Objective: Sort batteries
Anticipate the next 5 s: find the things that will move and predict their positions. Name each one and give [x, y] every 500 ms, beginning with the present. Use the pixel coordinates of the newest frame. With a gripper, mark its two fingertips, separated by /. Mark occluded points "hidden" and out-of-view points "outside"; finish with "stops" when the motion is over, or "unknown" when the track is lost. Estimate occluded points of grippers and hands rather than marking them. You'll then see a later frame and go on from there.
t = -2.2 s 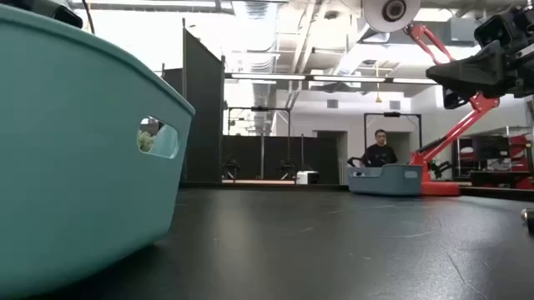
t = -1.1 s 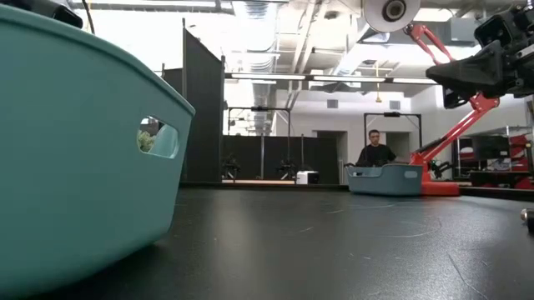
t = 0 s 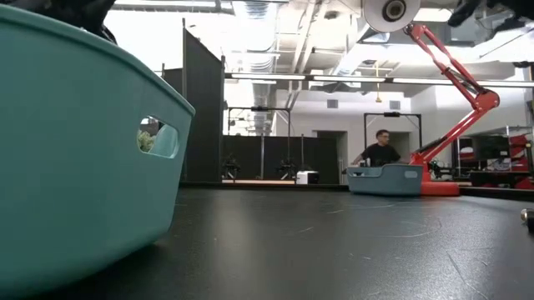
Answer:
black and copper battery: hidden hidden hidden hidden hidden hidden hidden hidden hidden [451, 183] [337, 104]
left gripper: outside [164, 7]/[157, 1] [164, 11]/[155, 1] [164, 15]/[153, 3] [164, 17]/[153, 4] [164, 17]/[153, 4] [164, 18]/[153, 6] [164, 19]/[153, 7] stops
right gripper: outside outside [437, 73]/[442, 70] [483, 125]/[488, 122] [524, 191]/[532, 191] [517, 217]/[532, 225] [519, 224]/[532, 230] [520, 227]/[531, 231] [520, 227]/[530, 230] [425, 190]/[438, 192] [309, 98]/[318, 100]

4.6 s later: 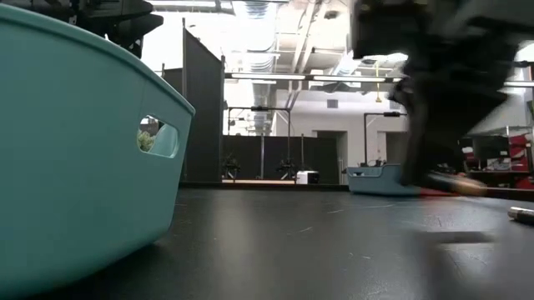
black and copper battery: [451, 183] [308, 84] [325, 95] hidden hidden hidden hidden hidden hidden hidden hidden
left gripper: [164, 20]/[153, 7] [163, 23]/[152, 11] [163, 25]/[152, 12] [163, 32]/[153, 19] [163, 38]/[153, 26] stops
right gripper: [406, 182]/[420, 184] [285, 77]/[293, 79] [308, 83]/[315, 88] [336, 106]/[344, 111] [364, 130]/[374, 133] [369, 123]/[381, 125] [431, 127]/[440, 123] [482, 150]/[516, 148] [471, 163]/[531, 175] [483, 200]/[532, 206] [509, 221]/[532, 221]

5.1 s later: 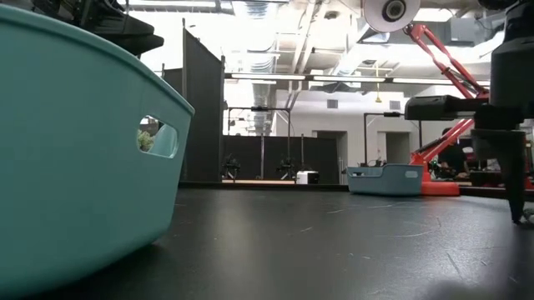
black and copper battery: [531, 217] [518, 217] [483, 200] [442, 178] hidden hidden hidden hidden hidden [390, 96] [383, 138]
right gripper: [516, 223]/[532, 223] [510, 221]/[532, 223] [479, 202]/[501, 206] [442, 178]/[461, 185] outside outside outside outside outside [390, 98]/[396, 101] [385, 146]/[390, 147]

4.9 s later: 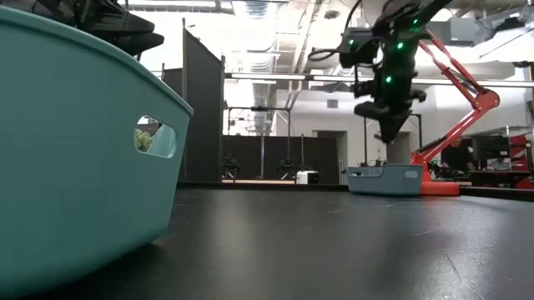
left gripper: [164, 38]/[154, 26] [164, 40]/[154, 28] [164, 41]/[154, 28] [164, 41]/[154, 28] [164, 41]/[154, 28] [164, 40]/[154, 28] [164, 40]/[154, 28] [164, 40]/[154, 28] [164, 40]/[154, 28] [164, 41]/[154, 28] [126, 64]/[115, 56]
right gripper: [384, 142]/[389, 142] [389, 165]/[395, 166] [386, 157]/[393, 156] [389, 101]/[394, 102] [476, 85]/[483, 82] [523, 149]/[527, 149] [517, 167]/[523, 168] [509, 173]/[516, 173] [511, 182]/[518, 182] [512, 191]/[520, 191] [507, 195]/[514, 195]

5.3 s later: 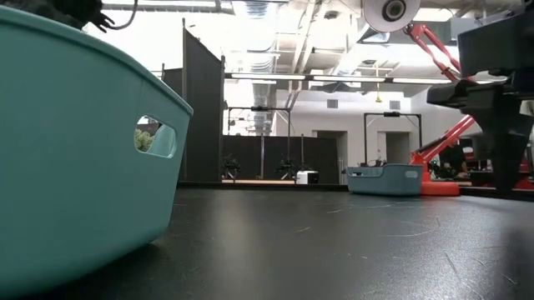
left gripper: [88, 88]/[75, 83] [92, 133]/[71, 133] [111, 168]/[92, 168] [119, 198]/[107, 198] [116, 189]/[109, 189] [113, 163]/[106, 163] [92, 117]/[85, 117] outside outside outside outside
right gripper: [501, 194]/[508, 194] [480, 193]/[486, 193] [482, 193]/[489, 193] stops

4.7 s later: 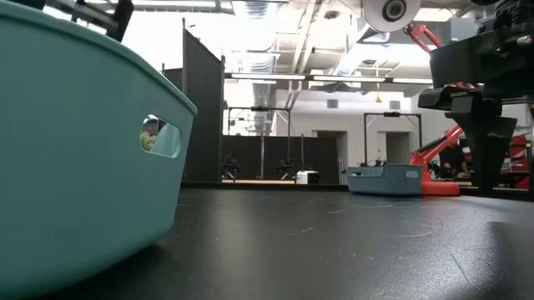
right gripper: [482, 193]/[489, 193] [486, 193]/[493, 193] [502, 195]/[509, 195] [508, 195]/[514, 195] [508, 195]/[515, 195] [489, 189]/[496, 189] [494, 187]/[501, 187] [510, 187]/[517, 187] [493, 186]/[500, 186] [479, 185]/[486, 185] [498, 185]/[505, 185]

